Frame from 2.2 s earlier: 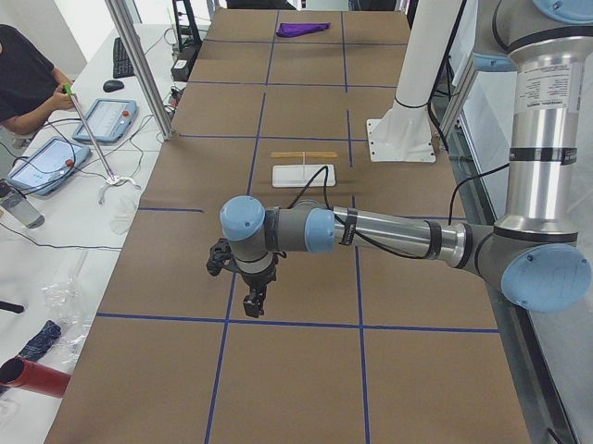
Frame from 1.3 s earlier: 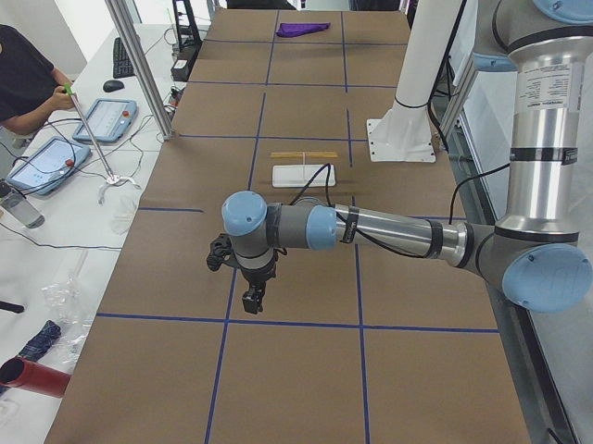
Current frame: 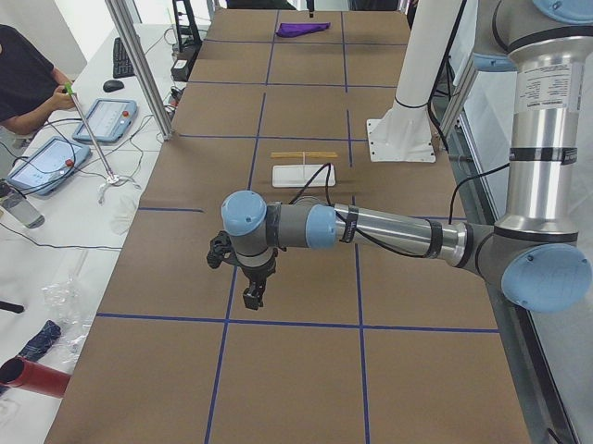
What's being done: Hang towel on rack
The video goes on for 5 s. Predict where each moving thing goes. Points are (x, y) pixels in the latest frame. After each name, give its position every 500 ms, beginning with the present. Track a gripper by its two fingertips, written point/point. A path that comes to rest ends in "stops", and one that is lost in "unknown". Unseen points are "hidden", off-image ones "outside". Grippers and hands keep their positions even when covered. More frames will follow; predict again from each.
purple towel: (301, 29) (301, 29) (301, 29) (301, 29) (298, 27) (294, 25) (289, 36) (285, 48) (285, 58) (286, 67) (287, 72)
robot's left gripper: (259, 304)/(271, 274) (259, 304)/(271, 273) (259, 302)/(271, 271) (259, 302)/(271, 271) (257, 300)/(269, 269) (246, 276)/(258, 247) (224, 235)/(235, 207) (215, 187)/(222, 161) (236, 151)/(233, 125) (255, 117)/(244, 92) (269, 92)/(254, 71)
robot's right gripper: (310, 18)/(308, 10) (315, 26)/(312, 19) (320, 28)/(318, 21) (324, 29)/(323, 25) (320, 27)/(320, 27) (302, 14)/(301, 14) (285, 9)/(285, 9) (281, 23)/(281, 23) (287, 38)/(288, 38) (285, 45)/(286, 45) (286, 53)/(287, 53)

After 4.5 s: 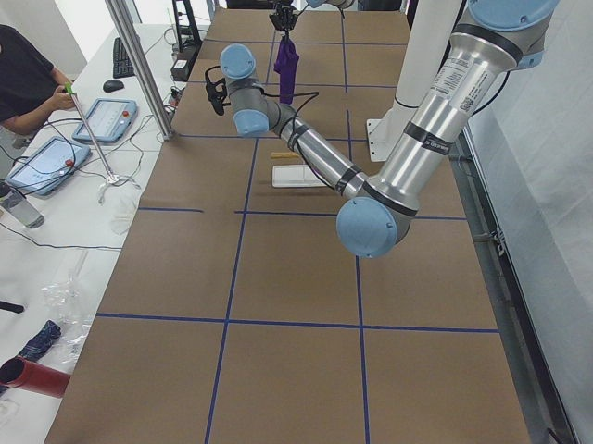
purple towel: (286, 67) (287, 71) (287, 76) (287, 81) (287, 82) (286, 83) (285, 83) (285, 100) (285, 115) hidden hidden
robot's left gripper: (254, 120)/(244, 95) (268, 94)/(253, 72) (279, 83)/(263, 64) (283, 83)/(267, 65) (282, 81)/(271, 68) (281, 77)/(277, 73) (280, 75)/(279, 75) (280, 76)/(279, 75) (284, 81)/(284, 81) (289, 112)/(289, 112) (288, 154)/(288, 154)
robot's right gripper: (285, 45)/(286, 45) (286, 52)/(287, 52) (285, 59)/(286, 59) (285, 58)/(285, 58) (285, 57)/(286, 57) (285, 57)/(286, 57) (285, 56)/(286, 56) (286, 53)/(295, 55) (282, 45)/(295, 48) (278, 44)/(291, 47) (277, 43)/(290, 46)

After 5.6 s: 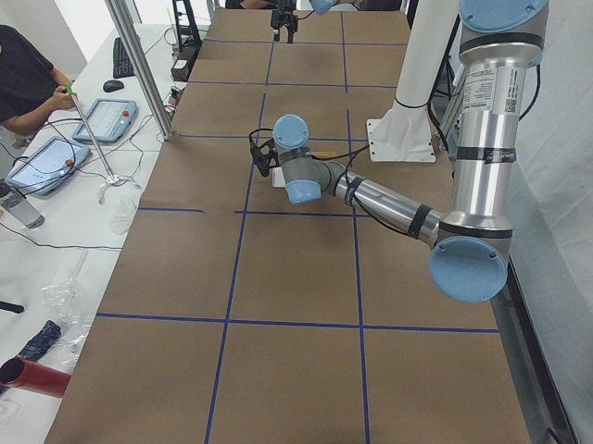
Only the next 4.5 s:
robot's left gripper: (286, 162)/(286, 162) (287, 175)/(280, 162) (277, 194)/(270, 168) (249, 241)/(256, 213) (228, 291)/(244, 265) (241, 315)/(255, 286) (259, 302)/(267, 271) (260, 307)/(270, 277) (262, 308)/(272, 277) (251, 297)/(264, 268)
robot's right gripper: (277, 43)/(288, 45) (276, 42)/(288, 44) (274, 37)/(283, 38) (277, 27)/(280, 22) (285, 11)/(283, 3) (294, 8)/(290, 0) stops

